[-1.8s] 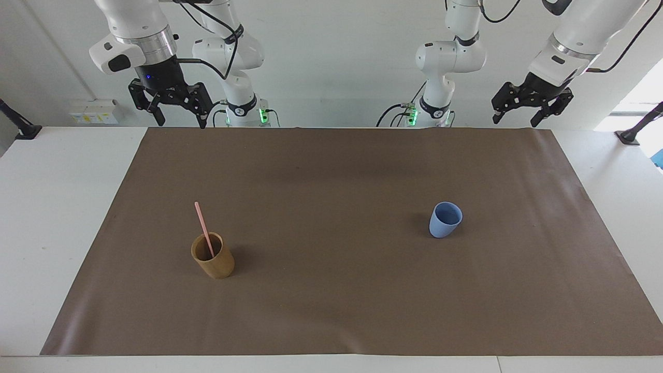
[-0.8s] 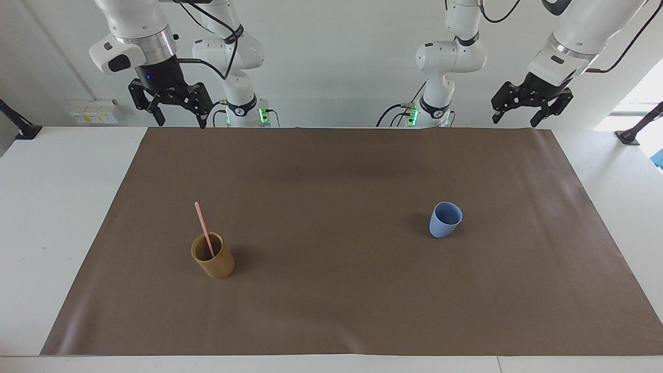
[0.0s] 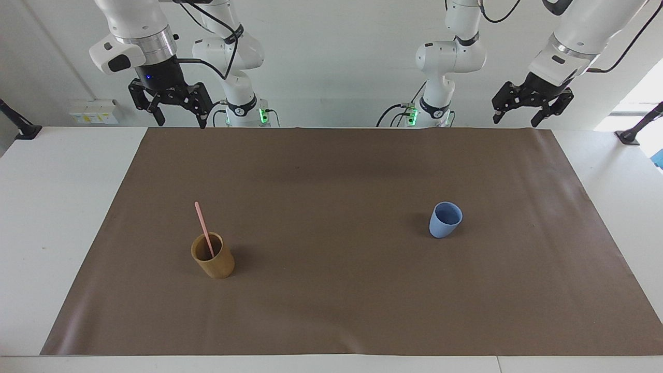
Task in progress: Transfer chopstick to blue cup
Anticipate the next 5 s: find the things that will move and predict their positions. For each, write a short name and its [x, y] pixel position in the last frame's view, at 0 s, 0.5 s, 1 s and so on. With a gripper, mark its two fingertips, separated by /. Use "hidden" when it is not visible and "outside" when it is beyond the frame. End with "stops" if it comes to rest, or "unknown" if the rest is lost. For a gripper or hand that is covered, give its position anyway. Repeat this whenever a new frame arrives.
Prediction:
blue cup: [445, 220] [445, 220] [445, 220] [445, 220] [445, 220] [445, 220] [446, 222] [431, 204] [385, 193] [348, 201] [332, 206]
robot's left gripper: [497, 121]/[533, 124] [502, 123]/[537, 125] [494, 154]/[528, 156] [470, 201]/[501, 200] [448, 215]/[477, 214] [441, 217]/[466, 217] [456, 222]/[458, 222] [458, 204]/[459, 204] [395, 190]/[396, 190] [352, 202]/[354, 202] [341, 204]/[342, 204]
robot's right gripper: [164, 123]/[203, 126] [164, 123]/[203, 126] [163, 123]/[202, 126] [163, 123]/[201, 126] [161, 124]/[200, 127] [161, 125]/[200, 128] [161, 126]/[200, 129] [162, 125]/[201, 128] [161, 126]/[200, 129] [162, 137]/[200, 139] [166, 162]/[204, 164]

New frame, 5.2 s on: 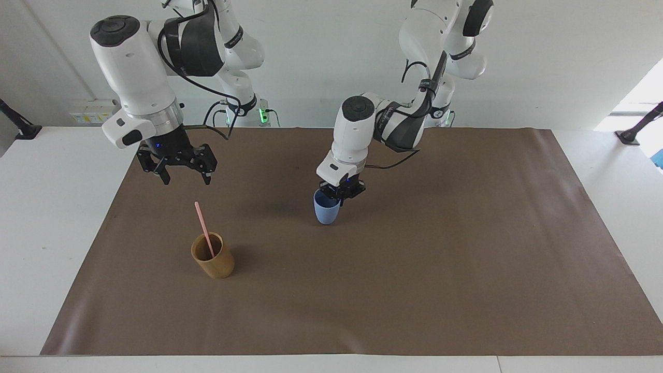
pink chopstick: [207, 237] [207, 237] [207, 238] [206, 233] [207, 218] [244, 191] [302, 167] [322, 170] [323, 183] [324, 190] [328, 190]
robot's left gripper: [337, 206]/[338, 206] [336, 208]/[338, 207] [327, 207]/[348, 206] [345, 201]/[376, 199] [417, 195]/[449, 193] [476, 174]/[510, 175] [495, 146]/[532, 149] [502, 122]/[539, 125] stops
robot's right gripper: [170, 183]/[208, 183] [179, 205]/[212, 202] [187, 210]/[203, 207] [195, 208]/[198, 207] [193, 183]/[197, 183] [233, 152]/[236, 152] [298, 130]/[301, 130] [316, 138]/[318, 139] [319, 157]/[321, 157] [308, 154]/[328, 161] [261, 148]/[292, 153]

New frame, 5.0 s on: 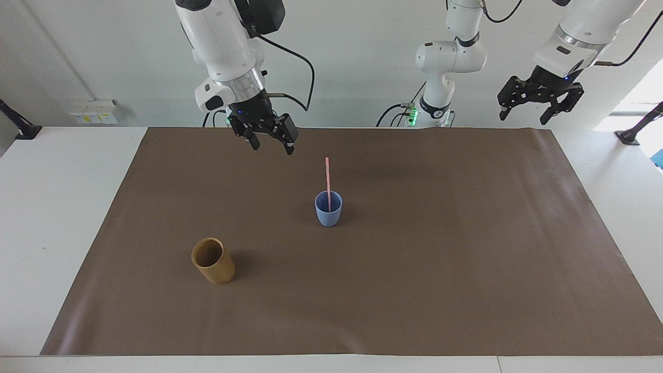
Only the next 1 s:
robot's right gripper: [259, 148]/[290, 152] [230, 142]/[264, 147] [182, 122]/[219, 126]

